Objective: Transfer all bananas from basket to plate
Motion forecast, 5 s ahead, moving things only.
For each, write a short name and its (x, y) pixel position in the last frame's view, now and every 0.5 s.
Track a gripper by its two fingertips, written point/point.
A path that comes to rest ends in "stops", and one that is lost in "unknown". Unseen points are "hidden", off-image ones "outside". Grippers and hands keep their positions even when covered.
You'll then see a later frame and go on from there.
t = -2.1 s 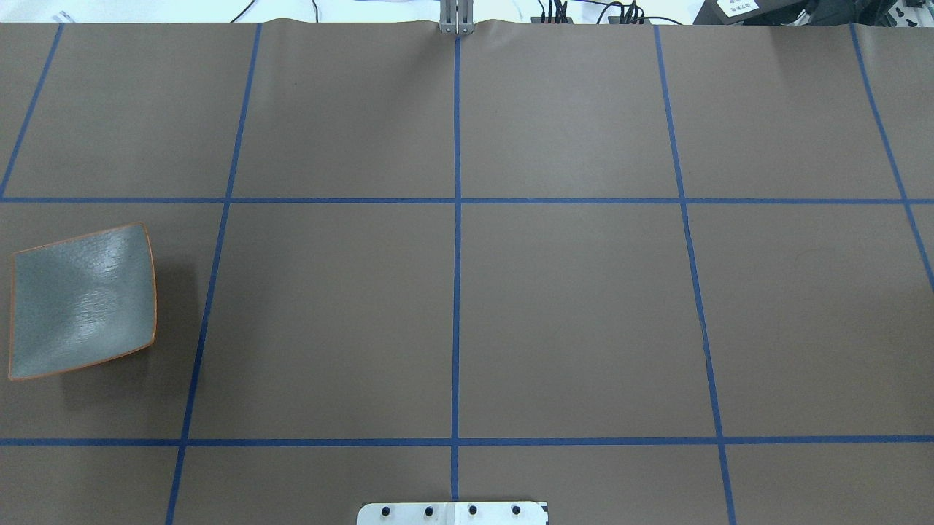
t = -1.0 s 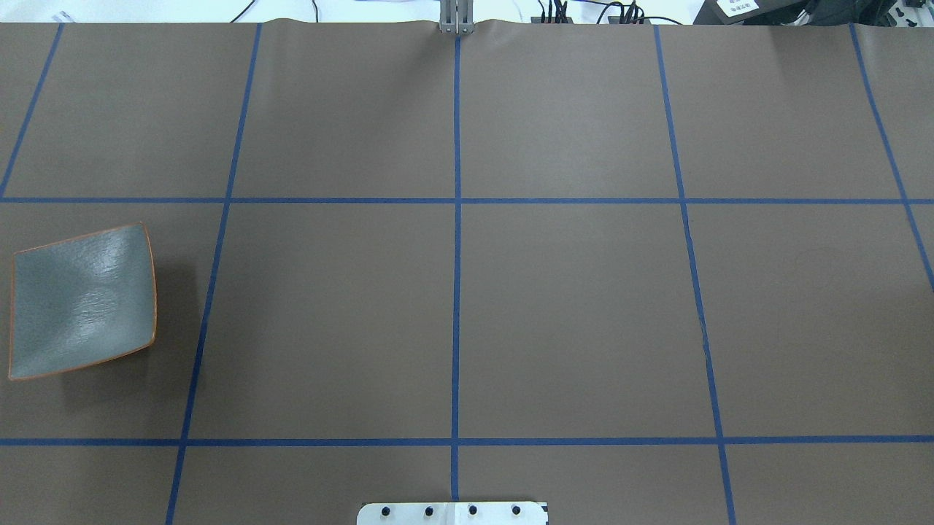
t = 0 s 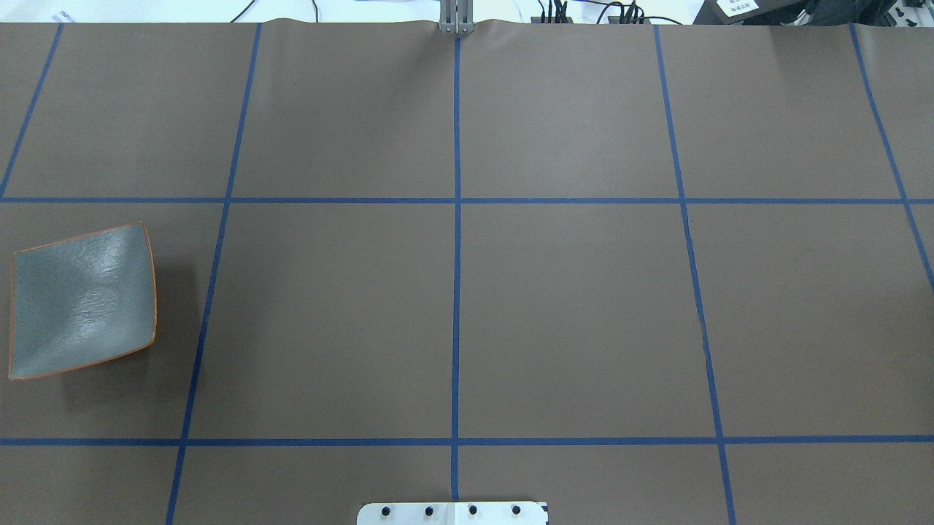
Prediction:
yellow banana: hidden hidden hidden hidden (626, 120) (486, 167) (427, 192) (395, 205) (370, 213) stops
robot's left gripper: outside outside outside (32, 157)/(85, 146) (125, 145)/(174, 125) (208, 149)/(252, 125) (299, 149)/(347, 121) (331, 161)/(379, 134) (350, 180)/(398, 156) (362, 190)/(404, 167) (379, 188)/(398, 178)
robot's right gripper: outside outside outside (810, 81)/(828, 91) (609, 120)/(629, 131) (476, 171)/(496, 183) (411, 209)/(432, 221) (384, 230)/(406, 241) (362, 215)/(384, 226) (360, 210)/(383, 221) (352, 203)/(394, 225)

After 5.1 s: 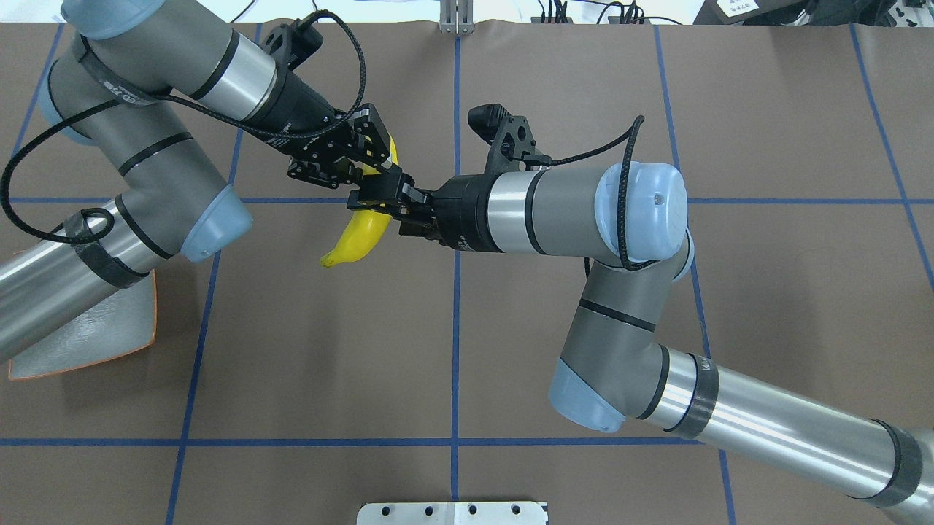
yellow banana: (368, 207) (311, 219) (231, 235) (138, 255) (73, 268) (47, 275) (48, 289) (84, 294) stops
robot's left gripper: (379, 188)/(398, 178) (342, 203)/(360, 193) (216, 219)/(233, 208) (129, 251)/(147, 241) (72, 249)/(94, 244) (52, 261)/(77, 257) (51, 273)/(76, 268) (53, 288)/(92, 280) (49, 284)/(112, 273) (50, 263)/(112, 258) (48, 254)/(108, 251)
robot's right gripper: (354, 203)/(401, 226) (436, 216)/(481, 242) (552, 194)/(592, 219) (671, 173)/(711, 192) (704, 164)/(744, 181) (705, 164)/(746, 181) (706, 164)/(746, 182) (704, 164)/(744, 182) (703, 162)/(743, 180) (786, 139)/(825, 157) outside

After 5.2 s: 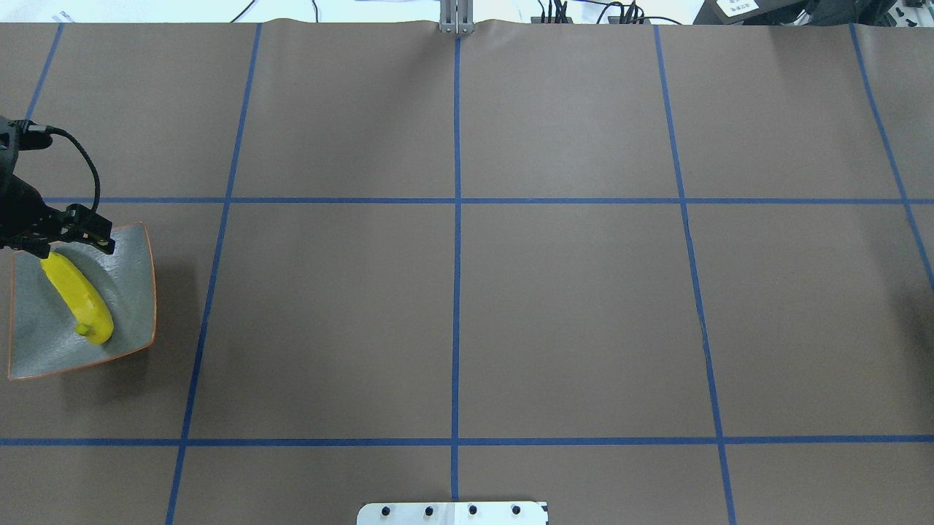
robot's left gripper: (50, 252)/(111, 249) (55, 251)/(115, 246) (58, 251)/(118, 244) (61, 249)/(121, 241) (61, 248)/(122, 241) (62, 247)/(122, 240) (63, 246)/(123, 239) (62, 246)/(122, 238) (63, 245)/(123, 238) (65, 244)/(125, 237) (71, 241)/(131, 232)

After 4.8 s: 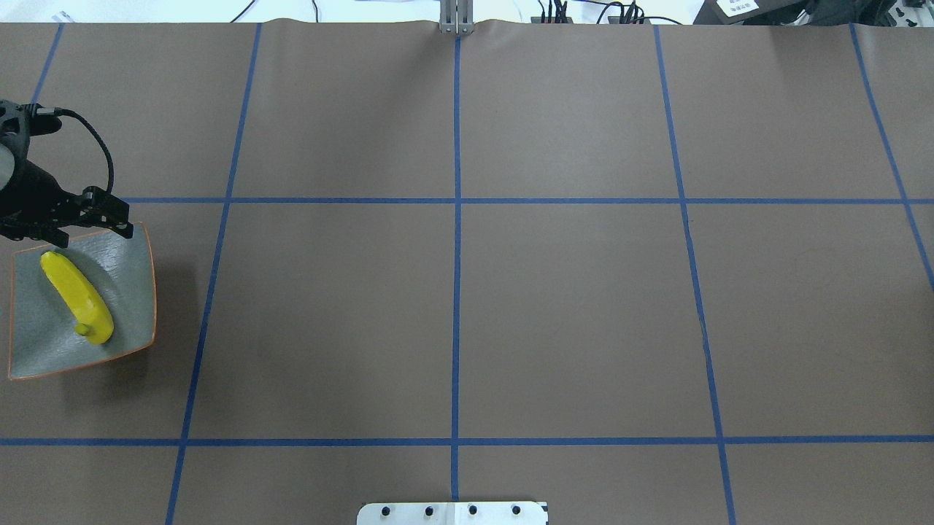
yellow banana: hidden hidden hidden hidden hidden (901, 147) (735, 150) (609, 165) (516, 189) (453, 209) (417, 222)
robot's left gripper: (69, 242)/(129, 234) (75, 238)/(134, 229) (83, 233)/(142, 223) (88, 230)/(147, 220) (101, 221)/(160, 209) (136, 197)/(193, 184) (248, 183)/(295, 169) (318, 186)/(363, 174) (347, 200)/(390, 190) (370, 215)/(408, 211) (387, 226)/(424, 224)
robot's right gripper: outside outside outside outside outside (891, 120)/(915, 122) (704, 121)/(727, 124) (600, 138)/(623, 145) (503, 159)/(526, 169) (441, 180)/(463, 192) (414, 188)/(437, 200)

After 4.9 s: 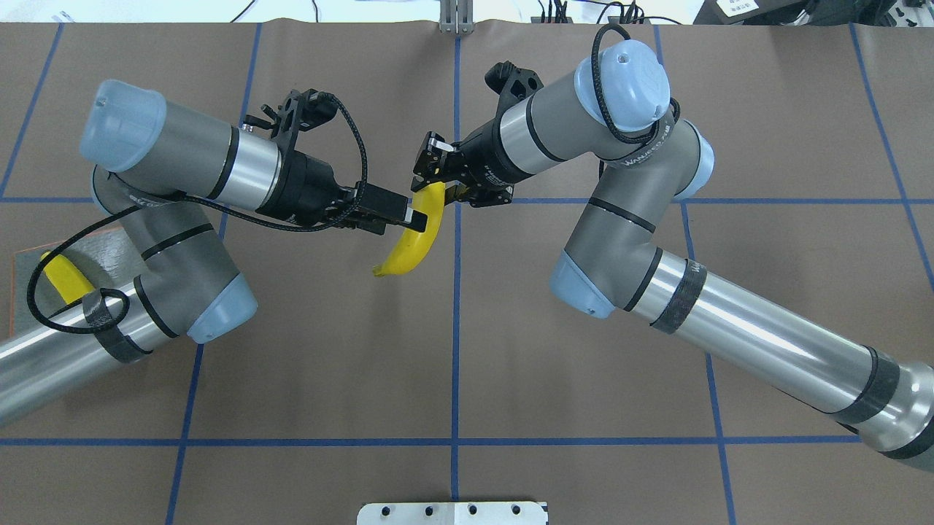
yellow banana: (417, 222) (413, 225) (409, 227) (407, 229) (404, 230) (383, 234) (309, 240) (181, 232) (129, 247) (77, 257) (22, 265)
robot's left gripper: (385, 226)/(423, 224) (391, 227)/(429, 225) (393, 228)/(429, 226) (397, 231)/(428, 229) (406, 235)/(424, 234) (399, 237)/(416, 236) (311, 250)/(328, 245) (188, 231)/(206, 220) (132, 243)/(153, 230) (89, 249)/(114, 236) (18, 261)/(50, 251)
robot's right gripper: (416, 188)/(439, 200) (407, 190)/(431, 202) (405, 193)/(429, 205) (403, 196)/(427, 208) (402, 194)/(428, 207) (406, 170)/(458, 200) (485, 157)/(532, 189) (525, 150)/(569, 182) (532, 149)/(575, 180) (527, 156)/(570, 186) (541, 153)/(583, 184)

